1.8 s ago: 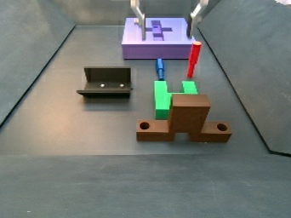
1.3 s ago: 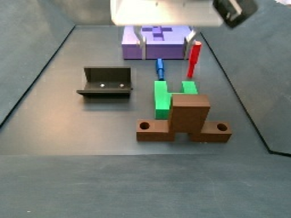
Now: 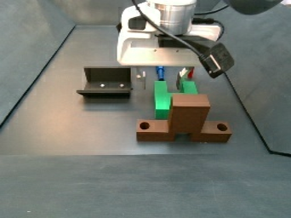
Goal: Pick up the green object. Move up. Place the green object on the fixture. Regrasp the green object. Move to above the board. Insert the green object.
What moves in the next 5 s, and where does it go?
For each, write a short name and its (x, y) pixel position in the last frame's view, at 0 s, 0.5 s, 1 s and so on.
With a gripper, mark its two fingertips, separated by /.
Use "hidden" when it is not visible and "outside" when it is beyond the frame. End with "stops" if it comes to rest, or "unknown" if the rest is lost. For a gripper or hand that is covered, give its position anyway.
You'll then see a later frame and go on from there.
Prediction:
green U-shaped block: (177, 100) (177, 100) (177, 100) (179, 100) (180, 99) (180, 94) (181, 88) (179, 82) (169, 73) (149, 55) (136, 48)
gripper: (144, 86)/(175, 87) (144, 88)/(175, 89) (144, 90)/(176, 92) (151, 91)/(170, 92) (154, 90)/(168, 90) (152, 87)/(166, 88) (152, 87)/(166, 88) (153, 72)/(168, 73) (143, 63)/(159, 64) (126, 43)/(142, 44) (113, 34)/(129, 36)

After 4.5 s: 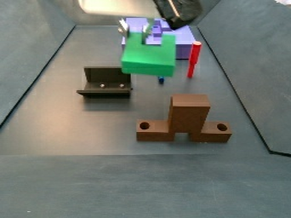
green U-shaped block: (149, 55) (136, 48) (126, 53) (117, 57) (112, 62) (107, 61) (103, 67) (102, 71) stops
gripper: (126, 43)/(142, 44) (113, 34)/(129, 36) (103, 33)/(119, 35) (96, 41)/(111, 43) (91, 47)/(106, 48) (83, 44)/(99, 45) (81, 51)/(96, 52) (80, 57)/(95, 58) (71, 56)/(104, 59) (65, 47)/(100, 49) (60, 30)/(95, 30)

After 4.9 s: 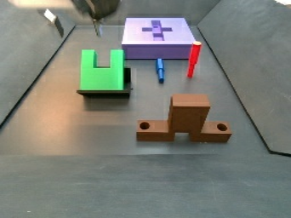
green U-shaped block: (102, 71) (102, 71) (102, 71) (102, 71) (102, 71) (102, 71) (102, 71) (102, 71) (100, 71) (98, 64) (95, 46)
gripper: (60, 33)/(96, 34) (56, 23)/(91, 23) (53, 24)/(89, 25) (51, 34)/(87, 36) (55, 40)/(91, 42) (60, 45)/(95, 46) (67, 56)/(100, 57) (70, 63)/(102, 64) (80, 63)/(94, 63) stops

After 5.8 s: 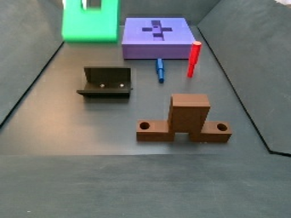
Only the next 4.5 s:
green U-shaped block: (91, 16) hidden hidden hidden hidden hidden hidden (158, 1) (159, 4) (158, 11)
gripper: (65, 5)/(83, 5) outside outside outside outside outside outside outside outside outside

